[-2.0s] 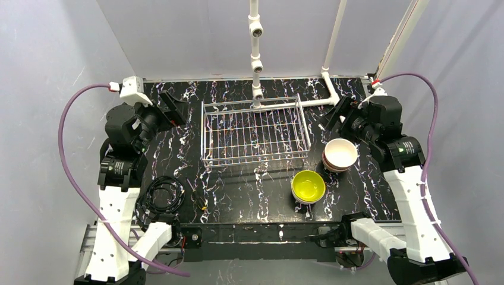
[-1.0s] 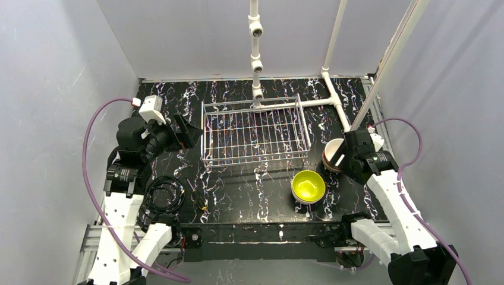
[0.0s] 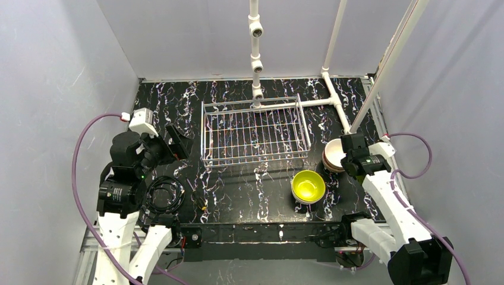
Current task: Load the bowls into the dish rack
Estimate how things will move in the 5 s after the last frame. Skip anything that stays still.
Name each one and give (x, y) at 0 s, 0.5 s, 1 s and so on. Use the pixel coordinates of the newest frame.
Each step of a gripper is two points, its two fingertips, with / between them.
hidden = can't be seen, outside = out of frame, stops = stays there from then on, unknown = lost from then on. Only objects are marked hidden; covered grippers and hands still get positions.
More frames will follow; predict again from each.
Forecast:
tan bowl with white interior: (340, 154) (343, 146) (349, 143) (313, 139) (290, 137) (271, 148) (268, 149) (266, 151) (262, 128) (274, 112) (279, 111)
robot's left gripper: (170, 144)/(193, 139) (167, 148)/(191, 142) (169, 148)/(193, 141) (197, 147)/(213, 143) (213, 149)/(225, 147) (231, 150)/(246, 148) (241, 144)/(260, 143) (238, 146)/(257, 145) (213, 135)/(237, 133) (191, 149)/(216, 143) (188, 162)/(211, 154)
robot's right gripper: (351, 165)/(352, 166) (359, 157)/(359, 157) (366, 153)/(366, 153) (330, 143)/(330, 143) (305, 138)/(305, 138) (286, 145)/(286, 145) (287, 146)/(287, 146) (282, 147)/(282, 147) (277, 123)/(277, 123) (285, 108)/(285, 108) (284, 105)/(284, 105)

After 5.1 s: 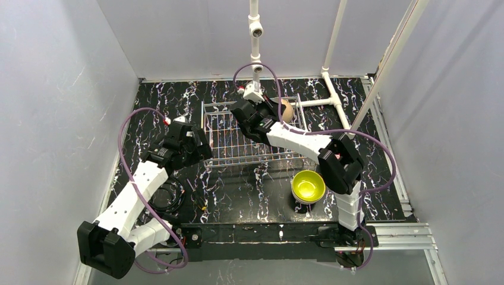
tan bowl with white interior: (280, 111) (283, 115) (283, 119) (282, 120) (278, 123) (271, 129) (276, 131) (276, 131) hidden (286, 120) hidden
robot's right gripper: (285, 105)/(285, 105) (285, 108)/(285, 108) (284, 111)/(284, 111) (281, 115)/(281, 115) (271, 117)/(272, 116) (254, 127)/(260, 122) (250, 137)/(260, 130) (256, 132)/(267, 128) (273, 131)/(285, 130) (271, 129)/(284, 128) (268, 128)/(281, 125)

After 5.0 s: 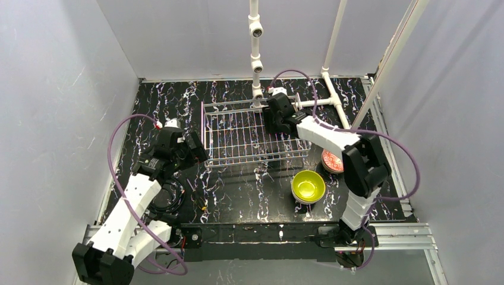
blue patterned bowl with red interior: (336, 159) (336, 159) (336, 159) (336, 158) (336, 155) (335, 150) (335, 140) (335, 130) (317, 106) (284, 117) (269, 122)
robot's left gripper: (184, 163)/(206, 154) (186, 161)/(208, 155) (192, 175)/(213, 170) (192, 180)/(214, 177) (188, 178)/(211, 175) (179, 174)/(202, 168) (174, 168)/(197, 160) (177, 156)/(201, 148) (175, 142)/(201, 137) (177, 141)/(202, 135) (178, 148)/(202, 140)
robot's right gripper: (268, 128)/(281, 125) (309, 128)/(326, 130) (344, 149)/(359, 154) (345, 152)/(359, 158) (348, 161)/(355, 164) (353, 155)/(355, 155) (357, 150)/(358, 151) (354, 135)/(355, 136) (332, 106)/(332, 106) (293, 117)/(294, 117) (285, 117)/(286, 117)

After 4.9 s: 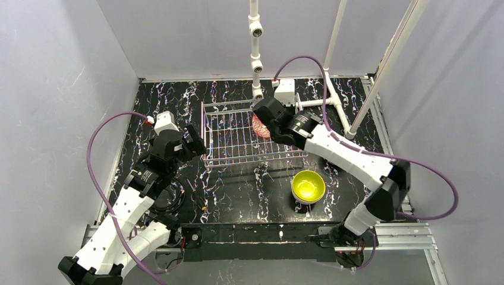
blue patterned bowl with red interior: (268, 123) (274, 123) (279, 125) (283, 127) (283, 128) (283, 128) (284, 130) (284, 132) (282, 137) (280, 143) (278, 148)
robot's left gripper: (178, 148)/(202, 140) (172, 145)/(197, 138) (157, 148)/(184, 139) (157, 149)/(184, 140) (160, 149)/(187, 140) stops
robot's right gripper: (284, 118)/(285, 118) (291, 116)/(292, 116) (287, 119)/(287, 119) (294, 120)/(294, 120) (298, 123)/(298, 123) (295, 123)/(295, 123) (291, 125)/(292, 124) (283, 128)/(287, 124) (274, 127)/(280, 123) (270, 133)/(277, 129) (257, 145)/(265, 140)

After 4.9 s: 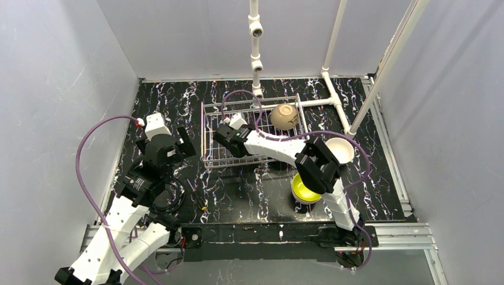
blue patterned bowl with red interior: (278, 147) (279, 149) (280, 149) (283, 145) (286, 143) stops
robot's left gripper: (162, 147)/(188, 139) (162, 147)/(189, 140) (171, 145)/(197, 139) (175, 145)/(200, 140) (175, 145)/(200, 140) (175, 146)/(200, 141) (175, 140)/(201, 135) (168, 144)/(194, 136) (174, 138)/(200, 132) (175, 142)/(200, 136) (172, 142)/(197, 136)
robot's right gripper: (259, 147)/(266, 142) (249, 139)/(261, 133) (269, 139)/(291, 136) (275, 144)/(296, 144) (280, 141)/(299, 141) (273, 135)/(295, 135) (295, 124)/(319, 128) (322, 153)/(340, 160) (322, 180)/(333, 183) (323, 185)/(331, 186) (322, 179)/(329, 181)

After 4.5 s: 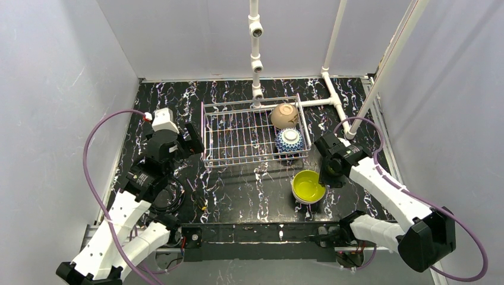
lime green bowl: (308, 186) (309, 185) (309, 183) (310, 181) (313, 175) (312, 171) (310, 169) (307, 169) (304, 169) (298, 166) (278, 152)
robot's left gripper: (174, 142)/(200, 136) (172, 142)/(197, 136) (172, 143)/(198, 138) (172, 143)/(198, 138) (172, 143)/(198, 138) (216, 145)/(237, 146) (264, 162)/(282, 163) (286, 168)/(300, 167) (291, 171)/(297, 171) (288, 169)/(290, 169) (271, 155)/(273, 155)
robot's right gripper: (323, 184)/(331, 186) (321, 179)/(329, 181) (325, 185)/(326, 186) (325, 178)/(325, 178) (331, 176)/(331, 176) (329, 169)/(329, 169) (328, 169)/(328, 169) (326, 168)/(326, 168) (323, 169)/(323, 169) (309, 166)/(320, 169) (294, 160)/(299, 162)

